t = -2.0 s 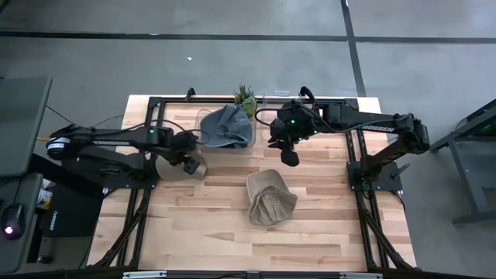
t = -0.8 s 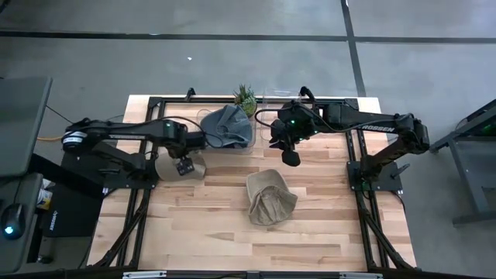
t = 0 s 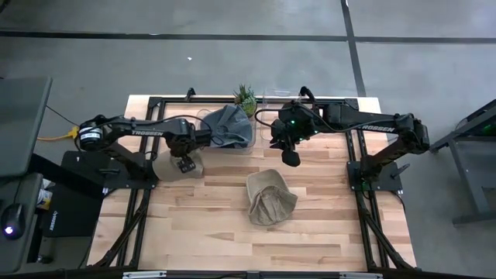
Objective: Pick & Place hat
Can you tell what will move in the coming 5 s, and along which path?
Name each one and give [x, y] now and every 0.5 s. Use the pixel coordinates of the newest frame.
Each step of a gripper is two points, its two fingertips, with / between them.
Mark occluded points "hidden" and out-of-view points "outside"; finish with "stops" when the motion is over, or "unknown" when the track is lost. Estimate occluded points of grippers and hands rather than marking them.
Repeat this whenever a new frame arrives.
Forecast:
beige baseball cap: [178, 164] [180, 164] [178, 164] [177, 163] [175, 162] [177, 160] [182, 159] [186, 157] [191, 157] stops
blue cap: [226, 128] [226, 129] [224, 134] [222, 138] stops
clear plastic container: [225, 130] [224, 132] [221, 136] stops
robot's left gripper: [176, 151]/[181, 163] [179, 155]/[185, 167] [179, 159]/[181, 163] [181, 158]/[181, 158] [176, 153]/[176, 153] [177, 151]/[177, 151] [187, 145]/[187, 145] [188, 145]/[188, 145] [192, 146]/[192, 146] [195, 146]/[195, 146] [196, 147]/[196, 147]
robot's right gripper: [271, 148]/[271, 144] [271, 148]/[271, 144] [272, 148]/[272, 145] [272, 148]/[272, 144] [272, 148]/[272, 144] [277, 139]/[278, 135] [282, 140]/[282, 136] [267, 156]/[264, 149] [237, 173]/[232, 165] [213, 174]/[210, 167] [210, 173]/[208, 164]

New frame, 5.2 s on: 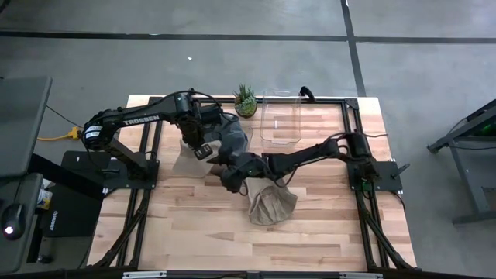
beige baseball cap: [196, 158] [197, 158] [197, 158] [203, 160] [209, 156] [222, 138] [242, 113] [258, 99] [274, 86] [282, 92] [281, 100]
robot's left gripper: [197, 148]/[197, 148] [198, 148]/[198, 148] [198, 148]/[198, 148] [198, 148]/[198, 148] [201, 138]/[201, 138] [191, 109]/[197, 116] [183, 103]/[189, 109] [192, 115]/[196, 121] [178, 122]/[180, 129] [178, 131]/[178, 138] [178, 136]/[177, 143]
robot's right gripper: [210, 172]/[207, 162] [208, 172]/[205, 163] [206, 169]/[205, 163] [207, 167]/[207, 166] [213, 160]/[213, 159] [229, 140]/[229, 140] [268, 100]/[269, 99] [291, 76]/[291, 76] [295, 72]/[295, 72] [305, 79]/[306, 79] [298, 86]/[299, 86]

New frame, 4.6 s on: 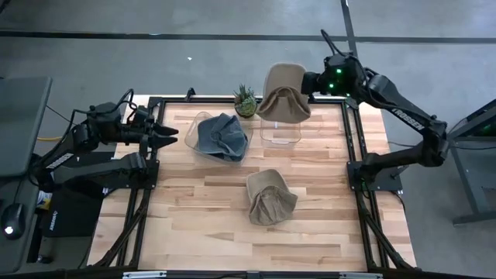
beige baseball cap: [284, 95] [280, 102] [277, 115] [281, 118] [280, 120] stops
robot's right gripper: [304, 81]/[305, 81] [297, 86]/[297, 87] [293, 98]/[293, 98] [295, 100]/[295, 100] [291, 103]/[291, 103] [291, 103]/[291, 103] [289, 103]/[292, 103] [283, 100]/[290, 100] [289, 92]/[296, 92] [297, 119]/[303, 116] [295, 143]/[301, 139]

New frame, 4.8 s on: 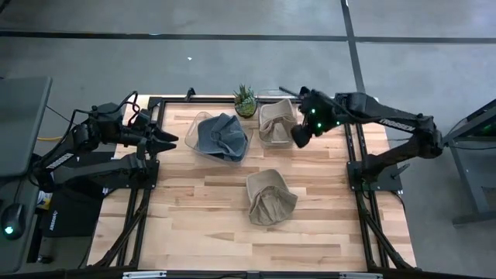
robot's right gripper: [294, 137]/[300, 132] [298, 156]/[305, 150] [297, 184]/[303, 179] [290, 194]/[295, 190] [287, 194]/[291, 189] [286, 192]/[289, 186] [285, 195]/[288, 189] [283, 201]/[285, 195] [282, 200]/[284, 193] [284, 198]/[284, 197] [278, 197]/[279, 197]

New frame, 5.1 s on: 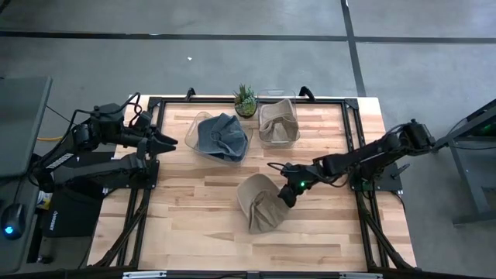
beige baseball cap: [263, 204] [263, 186] [275, 157] [283, 141] [284, 116] [276, 105] [274, 111] [277, 114] stops
robot's right gripper: [278, 197]/[279, 197] [280, 187]/[280, 186] [295, 161]/[296, 160] [302, 145]/[303, 144] [302, 121]/[303, 121] [294, 106]/[295, 106] [290, 109]/[290, 110] [294, 113]/[295, 113] [296, 112]/[297, 112] [292, 112]/[296, 111] [294, 106]/[298, 106]

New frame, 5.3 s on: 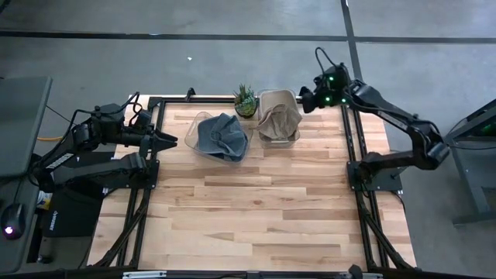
robot's left gripper: [177, 140]/[177, 144] [175, 142]/[176, 145] [169, 140]/[169, 140] [184, 143]/[184, 143] [185, 140]/[185, 140] [193, 140]/[193, 140] stops
robot's right gripper: [299, 102]/[302, 101] [309, 110]/[310, 110] [306, 123]/[306, 123] [316, 122]/[316, 122] [318, 129]/[318, 129] [323, 128]/[323, 128] [319, 129]/[319, 129] [318, 131]/[318, 131] stops

